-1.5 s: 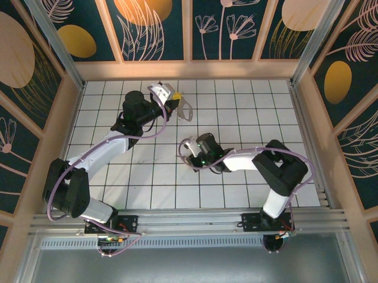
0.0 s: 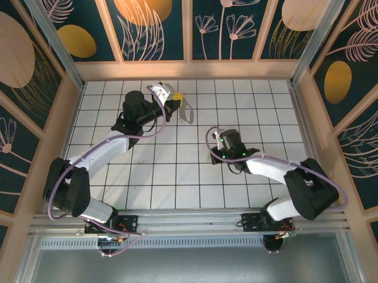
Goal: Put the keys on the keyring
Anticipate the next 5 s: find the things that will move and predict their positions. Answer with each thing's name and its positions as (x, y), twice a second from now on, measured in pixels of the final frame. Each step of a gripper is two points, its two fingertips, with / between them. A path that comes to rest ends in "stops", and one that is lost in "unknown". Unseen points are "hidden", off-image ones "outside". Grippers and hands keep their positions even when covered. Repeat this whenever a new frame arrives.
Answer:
metal keyring holder: (186, 110) (186, 110) (187, 111) (187, 111) (187, 111) (187, 111) (187, 111) (187, 111) (187, 110) (188, 111) (191, 116)
small key: (213, 156) (210, 156) (206, 156) (205, 156) (205, 157) (205, 157) (205, 157) (204, 157) (204, 156) (208, 146) (213, 136)
robot's left gripper: (182, 96)/(182, 96) (182, 96)/(182, 96) (183, 97)/(183, 97) (183, 97)/(183, 97) (183, 97)/(183, 97) (183, 97)/(183, 97) (183, 97)/(183, 97) (183, 97)/(183, 97) (183, 96)/(183, 96) (183, 96)/(183, 96) (188, 102)/(188, 102)
robot's right gripper: (213, 152)/(213, 152) (209, 155)/(209, 155) (208, 146)/(216, 145) (208, 153)/(215, 153) (204, 153)/(209, 152) (205, 152)/(210, 151) (206, 153)/(209, 152) (206, 153)/(209, 152) (207, 153)/(208, 153) (210, 148)/(211, 148) (221, 131)/(221, 131)

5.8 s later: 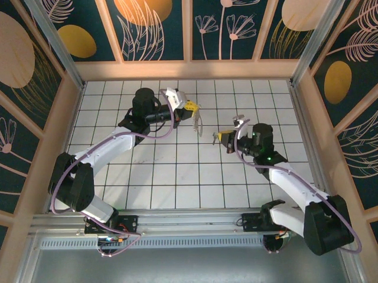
small key: (215, 138) (207, 163) (206, 164) (206, 164) (206, 164) (206, 163) (208, 155) (209, 152) (202, 164) stops
robot's right gripper: (220, 134)/(220, 134) (211, 159)/(211, 159) (207, 160)/(213, 159) (207, 159)/(212, 159) (209, 160)/(211, 160) (210, 160)/(211, 160) (212, 155)/(212, 155) (216, 148)/(216, 148) (206, 161)/(210, 160) stops

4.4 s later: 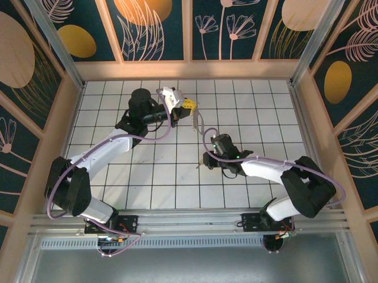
robot's right gripper: (206, 158)/(212, 158) (204, 159)/(210, 159) (205, 159)/(210, 159) (204, 159)/(208, 159) (206, 160)/(206, 160) (206, 155)/(206, 155) (203, 157)/(209, 156) (198, 159)/(205, 158) (201, 163)/(203, 162) (202, 161)/(202, 161) (207, 159)/(207, 159)

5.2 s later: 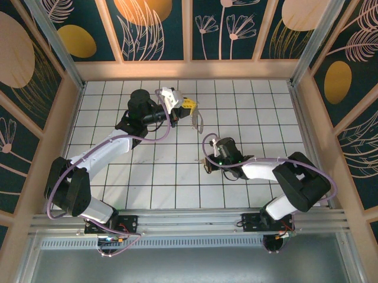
metal keyring holder: (197, 119) (197, 119) (197, 119) (197, 120) (199, 122) (203, 125) (207, 127) stops
small key: (201, 162) (201, 161) (201, 161) (210, 150) (216, 138) (217, 128) (217, 119) (215, 119) (212, 120) stops
robot's left gripper: (195, 104)/(195, 104) (195, 104)/(195, 104) (195, 104)/(195, 104) (195, 105)/(195, 105) (196, 106)/(196, 106) (198, 109)/(198, 109) (206, 114)/(206, 114) stops
robot's right gripper: (207, 160)/(207, 160) (206, 161)/(208, 161) (206, 161)/(206, 161) (209, 154)/(209, 154) (220, 132)/(220, 132) (221, 117)/(221, 117) (219, 111)/(219, 111) (216, 111)/(216, 111) (212, 110)/(212, 110) (210, 111)/(210, 111) (215, 109)/(215, 109)

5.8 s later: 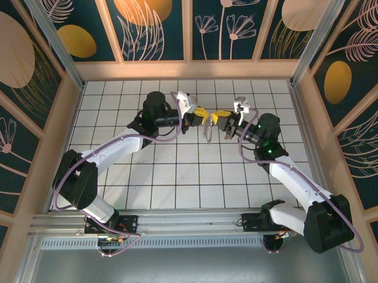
metal keyring holder: (208, 129) (209, 128) (209, 128) (211, 129) (211, 130) (207, 126) (202, 122) (198, 119) (197, 120) (200, 124) (190, 124)
small key: (211, 120) (213, 121) (213, 120) (215, 120) (215, 121) (212, 119) (208, 116) (204, 114) (204, 114) (203, 113) (201, 114)
robot's left gripper: (208, 115)/(208, 115) (209, 114)/(209, 114) (210, 114)/(210, 114) (211, 115)/(211, 115) (212, 114)/(212, 114) (206, 108)/(206, 108) (202, 107)/(202, 107) stops
robot's right gripper: (214, 114)/(215, 114) (219, 117)/(221, 116) (218, 119)/(222, 115) (215, 121)/(217, 117) (216, 122)/(217, 120) (222, 120)/(225, 116) (216, 112)/(219, 106) (210, 112)/(213, 105) (205, 112)/(207, 106) (204, 110)/(204, 108) (203, 110)/(203, 110)

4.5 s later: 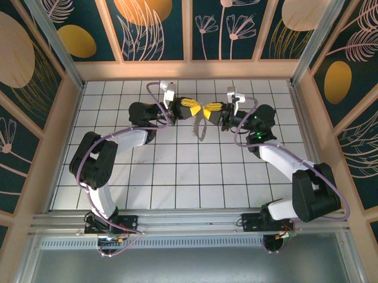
metal keyring holder: (200, 124) (190, 124) (193, 124) (196, 123) (197, 123) (201, 120) (197, 121) (199, 122) (203, 119) (203, 114) (203, 115)
small key: (203, 113) (201, 114) (201, 114) (202, 114) (202, 114) (202, 115) (202, 114) (203, 113) (207, 109) (208, 106) (206, 110)
robot's left gripper: (200, 107)/(200, 107) (199, 106)/(199, 106) (199, 105)/(199, 105) (199, 104)/(199, 104) (199, 104)/(199, 104) (199, 104)/(199, 104) (199, 103)/(199, 103) (199, 103)/(199, 103) (198, 101)/(198, 103) (194, 94)/(195, 100) (195, 98)/(195, 104)
robot's right gripper: (204, 110)/(204, 108) (203, 110)/(203, 110) (201, 115)/(202, 109) (209, 112)/(211, 106) (204, 108)/(206, 102) (203, 106)/(203, 103) (203, 103)/(203, 103) (202, 103)/(202, 103) (206, 103)/(206, 103) (208, 97)/(208, 97) (204, 100)/(204, 100)

